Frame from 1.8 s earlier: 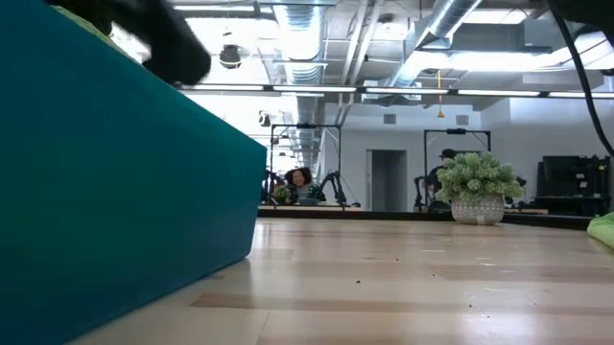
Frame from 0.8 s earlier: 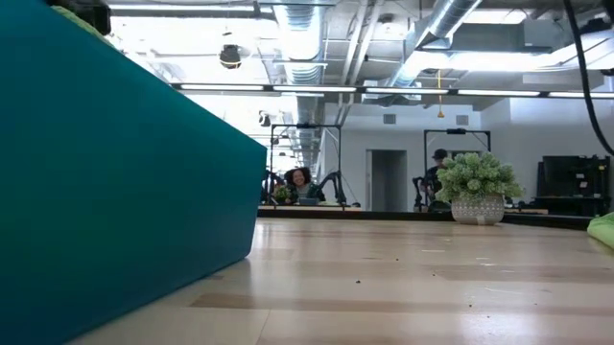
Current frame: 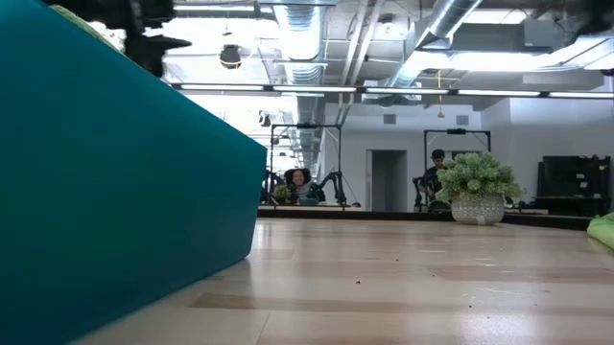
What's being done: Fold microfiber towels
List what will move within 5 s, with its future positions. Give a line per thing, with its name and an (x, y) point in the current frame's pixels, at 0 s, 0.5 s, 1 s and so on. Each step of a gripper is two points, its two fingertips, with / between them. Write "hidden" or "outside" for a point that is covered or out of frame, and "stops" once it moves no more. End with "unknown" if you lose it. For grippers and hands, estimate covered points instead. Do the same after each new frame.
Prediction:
green microfiber towel: (606, 230) (606, 230) (606, 230) (595, 232) (524, 234) (413, 221) (405, 219) (396, 218) (393, 217) stops
robot's left gripper: (190, 47)/(187, 6) (250, 52)/(246, 4) (272, 47)/outside (299, 37)/outside (289, 75)/(294, 32) (273, 125)/(284, 98) (288, 200)/(302, 180) (267, 214)/(284, 201) (272, 237)/(288, 229) (279, 236)/(279, 236) (263, 209)/(263, 209)
robot's right gripper: (596, 9)/(589, 30) outside outside outside (468, 195)/(468, 195) (356, 180)/(358, 181) (345, 175)/(347, 176) (343, 174)/(345, 175) (342, 173)/(344, 174) (343, 174)/(346, 175) (385, 156)/(390, 159)

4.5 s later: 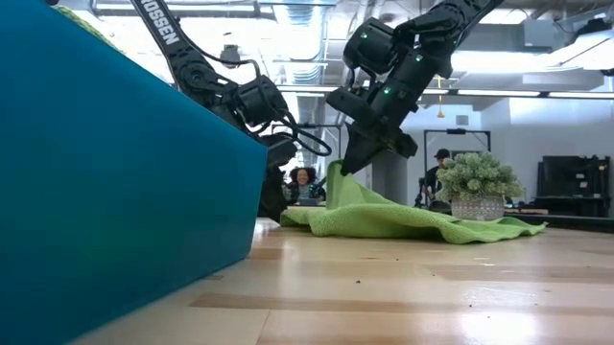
green microfiber towel: (395, 218) (391, 218) (387, 218) (386, 218) (386, 218) (386, 218) (385, 218) (384, 218) (384, 218) (382, 214) (371, 191)
robot's left gripper: (279, 236)/(279, 236) (263, 209)/(263, 209) (262, 210)/(262, 210) (260, 210)/(260, 210) (259, 211)/(259, 211) (258, 211)/(258, 211) (258, 211)/(258, 211) (258, 211)/(258, 211) (258, 211)/(259, 211) (260, 210)/(261, 210) (250, 156)/(250, 156)
robot's right gripper: (343, 174)/(346, 175) (385, 156)/(390, 159) (389, 198)/(396, 201) (401, 226)/(407, 226) (403, 187)/(405, 188) (417, 209)/(408, 203) (420, 217)/(411, 210) (412, 231)/(404, 221) (400, 226)/(393, 217) (394, 221)/(393, 220) (361, 115)/(362, 115)

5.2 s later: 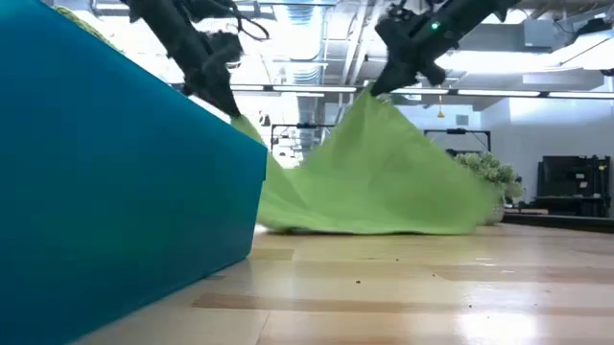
green microfiber towel: (366, 182) (308, 147) (305, 174) (321, 198) (328, 202) (331, 200) (332, 201) (332, 205) (331, 215) stops
robot's left gripper: (237, 121)/(237, 121) (217, 72)/(217, 72) (197, 120)/(197, 120) (163, 161)/(163, 161) (195, 164)/(195, 164) (217, 178)/(217, 178) (229, 179)/(229, 179) (226, 179)/(226, 179) (228, 180)/(228, 180) (223, 192)/(229, 195) (235, 159)/(243, 155)
robot's right gripper: (371, 95)/(371, 95) (381, 62)/(381, 62) (388, 114)/(388, 114) (408, 151)/(408, 151) (419, 169)/(419, 169) (427, 175)/(428, 176) (430, 178)/(431, 178) (415, 186)/(417, 187) (422, 197)/(426, 198) (413, 193)/(425, 197) (386, 169)/(396, 174)

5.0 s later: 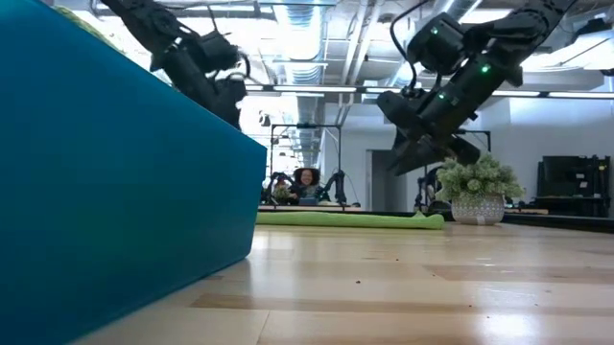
green microfiber towel: (331, 219) (331, 219) (331, 220) (331, 222) (333, 223) (333, 223) (333, 223) (331, 221) (329, 217) (320, 213) (309, 212)
robot's left gripper: (235, 159)/(243, 155) (221, 195)/(222, 195) (218, 219)/(218, 219) (200, 223)/(200, 223) (180, 199)/(180, 199) (239, 168)/(239, 168) (238, 205)/(238, 205) (237, 213)/(237, 213) stops
robot's right gripper: (386, 169)/(396, 174) (399, 185)/(409, 189) (410, 216)/(422, 218) (421, 229)/(433, 231) (423, 226)/(435, 229) (432, 204)/(449, 211) (443, 229)/(473, 236) (433, 227)/(444, 230) (427, 203)/(428, 204) (364, 181)/(366, 182) (311, 183)/(313, 184)

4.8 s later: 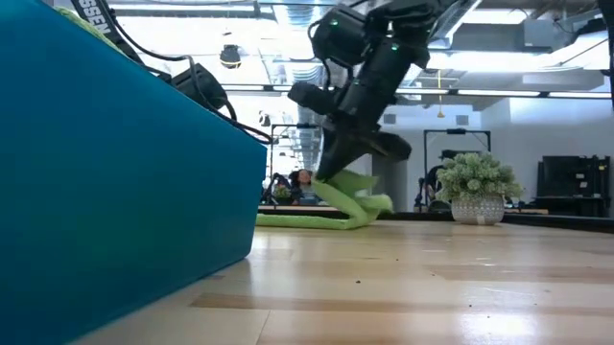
green microfiber towel: (315, 211) (301, 215) (297, 215) (297, 215) (297, 215) (297, 215) (297, 213) (296, 215) stops
robot's left gripper: (237, 213)/(237, 213) (237, 213)/(237, 213) (238, 213)/(238, 213) (246, 203)/(246, 203) (269, 176)/(269, 176) (264, 181)/(264, 181) (264, 182)/(264, 182) (264, 182)/(264, 182) (247, 178)/(247, 178) (209, 167)/(209, 167) (185, 203)/(198, 195)
robot's right gripper: (322, 179)/(324, 180) (306, 196)/(312, 199) (296, 188)/(311, 196) (320, 152)/(336, 160) (362, 179)/(379, 183) (351, 192)/(366, 196) (333, 179)/(337, 181) (317, 169)/(323, 173) (299, 159)/(314, 171) (291, 213)/(303, 218) (285, 166)/(297, 175)

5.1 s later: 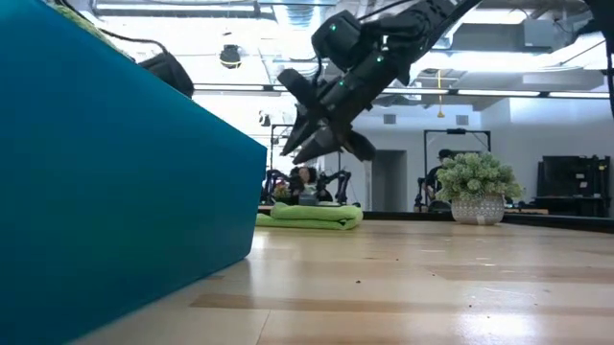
green microfiber towel: (294, 218) (294, 218) (297, 218) (299, 218) (303, 218) (313, 210) (316, 207) (324, 207) (329, 211) stops
robot's left gripper: (183, 210)/(200, 201) (199, 229)/(220, 216) (218, 217)/(219, 216) (221, 215)/(221, 214) (243, 193)/(243, 193) (269, 163)/(269, 163) (289, 174)/(289, 174) (329, 178)/(329, 178) (339, 178)/(346, 170) (333, 154)/(344, 132) (294, 152)/(303, 140)
robot's right gripper: (285, 156)/(296, 165) (299, 170)/(310, 178) (294, 202)/(305, 206) (290, 181)/(301, 187) (327, 201)/(338, 204) (338, 188)/(349, 191) (358, 173)/(370, 175) (376, 178)/(387, 178) (382, 178)/(393, 178) (365, 156)/(376, 159) (349, 182)/(361, 188)

